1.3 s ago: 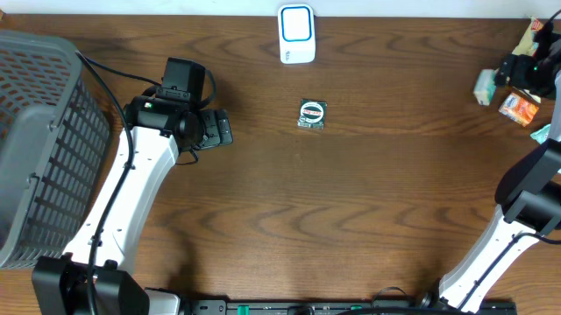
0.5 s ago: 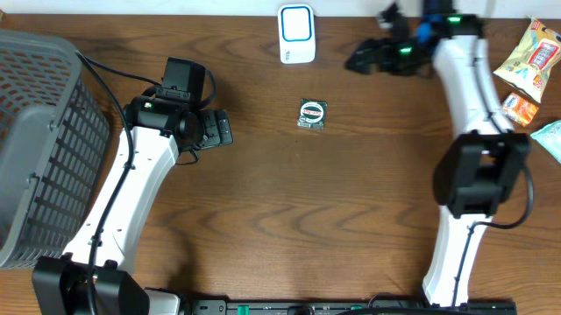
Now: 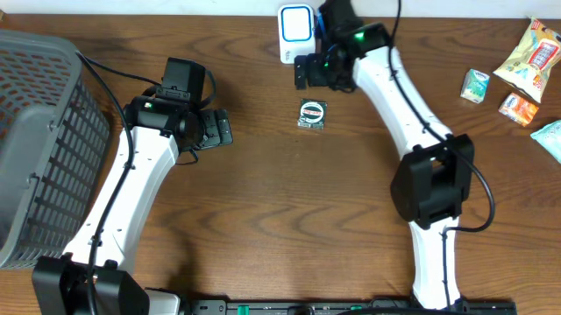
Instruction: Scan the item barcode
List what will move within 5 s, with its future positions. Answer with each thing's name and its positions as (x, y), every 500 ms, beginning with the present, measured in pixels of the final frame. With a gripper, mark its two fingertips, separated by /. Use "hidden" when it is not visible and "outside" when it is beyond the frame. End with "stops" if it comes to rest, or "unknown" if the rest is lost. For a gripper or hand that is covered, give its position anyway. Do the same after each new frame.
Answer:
dark green box with round white label: (312, 114) (312, 114) (313, 114) (313, 115) (311, 121) (290, 97) (289, 85) (288, 75) (283, 72) (279, 70) hidden
robot's right gripper: (298, 80)/(337, 81) (289, 92)/(328, 94) (295, 112)/(329, 114) (303, 111)/(324, 114) (299, 114)/(317, 122) (282, 83)/(290, 99) (282, 64)/(286, 85) (281, 60)/(285, 81) (260, 67)/(269, 81) (284, 42)/(301, 47) outside

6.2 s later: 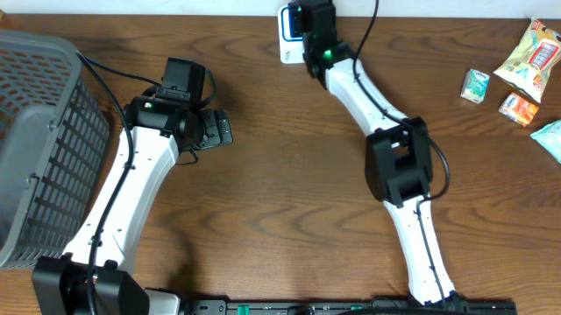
dark green box with round white label: hidden hidden (502, 78) (498, 94) stops
robot's right gripper: (299, 1)/outside (435, 22)/(458, 24) (509, 65)/(538, 75) (495, 67)/(534, 86) (495, 63)/(537, 94) (457, 98)/(514, 119) (444, 176)/(503, 188) (442, 189)/(500, 196) (420, 182)/(475, 187) (407, 195)/(457, 190) (398, 201)/(447, 192)

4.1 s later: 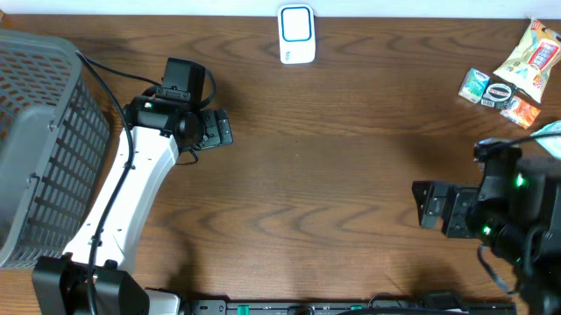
robot's left gripper: (180, 134)/(223, 129) (180, 134)/(223, 129) (180, 134)/(223, 129) (180, 134)/(223, 129) (180, 134)/(223, 129) (180, 134)/(223, 129) (180, 134)/(223, 129) (180, 134)/(223, 129) (180, 134)/(223, 129) (178, 142)/(221, 139) (183, 174)/(223, 176)
robot's right gripper: (416, 184)/(470, 187) (404, 198)/(454, 192) (396, 199)/(444, 189) (391, 189)/(439, 176) (388, 185)/(435, 172) (396, 182)/(444, 176) stops

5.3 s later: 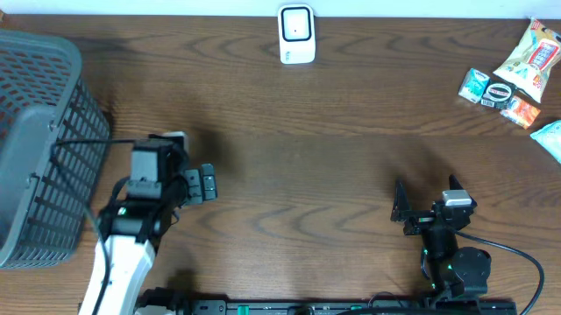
robot's left gripper: (169, 167)/(212, 169) (167, 181)/(210, 189) (158, 182)/(204, 189) (152, 173)/(200, 179) stops

